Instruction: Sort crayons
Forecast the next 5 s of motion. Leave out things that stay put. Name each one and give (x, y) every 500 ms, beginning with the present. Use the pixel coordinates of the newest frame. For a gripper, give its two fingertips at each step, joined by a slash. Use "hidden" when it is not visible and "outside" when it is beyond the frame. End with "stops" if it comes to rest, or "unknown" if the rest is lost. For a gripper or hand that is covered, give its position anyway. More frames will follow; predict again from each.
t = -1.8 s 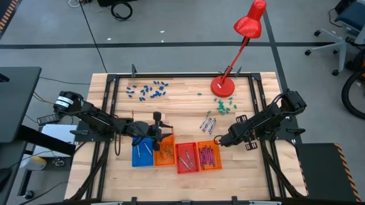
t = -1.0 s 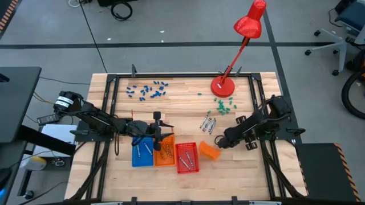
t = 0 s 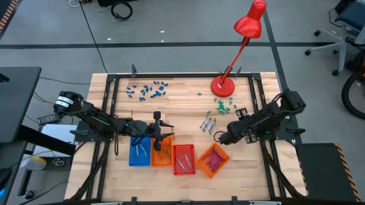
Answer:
robot's left gripper: (175, 127)/(175, 133) (174, 127)/(174, 134) (174, 129)/(174, 135) (174, 129)/(174, 135) (174, 129)/(174, 135) (174, 129)/(174, 135) (173, 130)/(172, 136) (171, 136)/(170, 142) stops
robot's right gripper: (251, 126)/(249, 120) (247, 131)/(245, 125) (249, 136)/(247, 130) (249, 135)/(248, 129) (241, 131)/(245, 128) (243, 130)/(249, 129) (237, 135)/(242, 135) (229, 126)/(232, 127) (243, 134)/(246, 134) (247, 137)/(250, 137) (249, 139)/(251, 138)

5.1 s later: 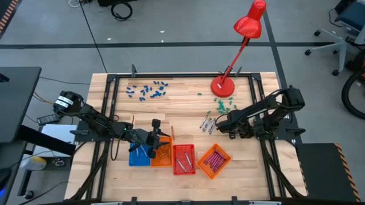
robot's right gripper: (250, 139)/(251, 138) (245, 132)/(245, 131) (238, 121)/(239, 120) (241, 122)/(246, 119) (244, 125)/(248, 121) (243, 125)/(244, 124) (234, 124)/(235, 124) (230, 128)/(231, 127) (218, 138)/(221, 134) (217, 141)/(220, 137) (212, 133)/(216, 130)

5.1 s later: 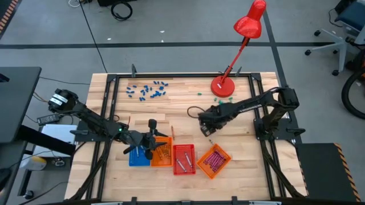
robot's left gripper: (168, 137)/(167, 143) (168, 137)/(167, 143) (168, 137)/(167, 143) (168, 137)/(167, 143) (170, 131)/(169, 137) (173, 123)/(173, 129) (172, 113)/(173, 118) (170, 108)/(172, 113) (172, 109)/(174, 114) (173, 108)/(175, 112) (174, 111)/(174, 112)
robot's right gripper: (211, 130)/(216, 127) (213, 129)/(218, 126) (215, 130)/(217, 128) (214, 127)/(214, 127) (210, 125)/(211, 124) (191, 118)/(191, 117) (179, 112)/(179, 111) (173, 107)/(174, 106) (172, 107)/(172, 106) (171, 110)/(171, 109) (171, 111)/(171, 109)

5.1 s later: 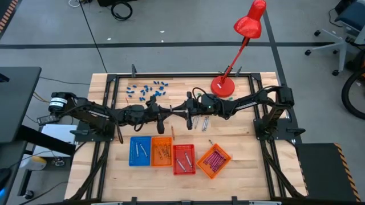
gray crayon: (171, 110) (165, 113) (152, 139) hidden hidden hidden hidden hidden (149, 153) stops
robot's left gripper: (174, 110)/(174, 111) (168, 116)/(169, 117) (150, 148)/(151, 149) (142, 158)/(143, 158) (142, 153)/(143, 153) (145, 152)/(146, 152) (145, 152)/(148, 152) (143, 141)/(146, 142) (149, 121)/(152, 124) (160, 112)/(162, 115) (171, 109)/(173, 111)
robot's right gripper: (172, 113)/(172, 110) (187, 118)/(187, 114) (191, 118)/(191, 114) (191, 120)/(191, 115) (191, 115)/(191, 110) (191, 115)/(191, 110) (191, 112)/(192, 107) (192, 110)/(192, 105) (189, 109)/(190, 105) (191, 109)/(192, 105) (192, 111)/(193, 107)

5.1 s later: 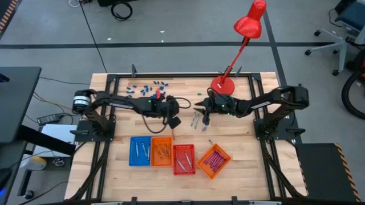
robot's left gripper: (173, 109)/(174, 111) (188, 109)/(189, 111) (195, 112)/(197, 114) (193, 112)/(197, 116) (191, 117)/(195, 121) (189, 119)/(189, 119) (179, 117)/(179, 117) (160, 127)/(160, 127) (143, 147)/(143, 148) (140, 147)/(140, 147) (144, 143)/(145, 143)
robot's right gripper: (193, 109)/(194, 105) (197, 105)/(199, 101) (205, 99)/(206, 95) (204, 100)/(206, 96) (204, 101)/(206, 97) (204, 100)/(206, 97) (203, 101)/(205, 98) (204, 101)/(205, 98) (203, 101)/(205, 98) stops

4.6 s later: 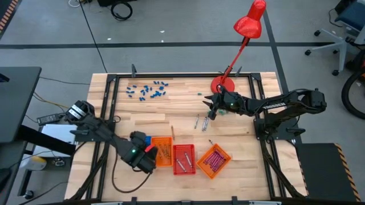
robot's left gripper: (141, 146)/(141, 146) (145, 144)/(145, 144) (144, 146)/(147, 147) (146, 140)/(149, 142) (159, 122)/(161, 126) (182, 103)/(182, 107) (192, 108)/(193, 112) (195, 116)/(195, 120) (195, 117)/(198, 123) (195, 120)/(198, 124) (192, 119)/(195, 124)
robot's right gripper: (203, 101)/(204, 97) (200, 102)/(202, 98) (199, 102)/(201, 98) (200, 102)/(201, 98) (200, 103)/(201, 99) (202, 105)/(204, 101) (207, 106)/(209, 102) (206, 102)/(208, 98) (204, 112)/(205, 109) (209, 113)/(211, 109) (209, 115)/(211, 111)

